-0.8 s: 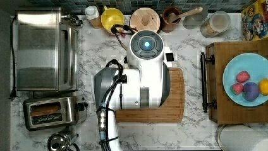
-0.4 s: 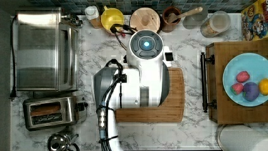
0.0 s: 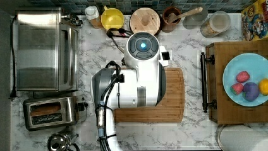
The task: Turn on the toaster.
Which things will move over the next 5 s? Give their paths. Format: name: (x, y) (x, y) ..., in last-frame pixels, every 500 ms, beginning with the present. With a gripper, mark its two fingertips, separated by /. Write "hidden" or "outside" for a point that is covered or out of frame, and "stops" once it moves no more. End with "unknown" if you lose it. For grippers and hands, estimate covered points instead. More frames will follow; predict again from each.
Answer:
gripper: (141, 71)/(137, 69) (126, 80)/(123, 78) (110, 97)/(107, 96) (98, 104)/(94, 104) (89, 107)/(85, 107) (82, 105)/(78, 106) (83, 106)/(79, 106) (90, 105)/(87, 106) (89, 105)/(85, 105) (88, 106)/(84, 106) (90, 103)/(86, 103)

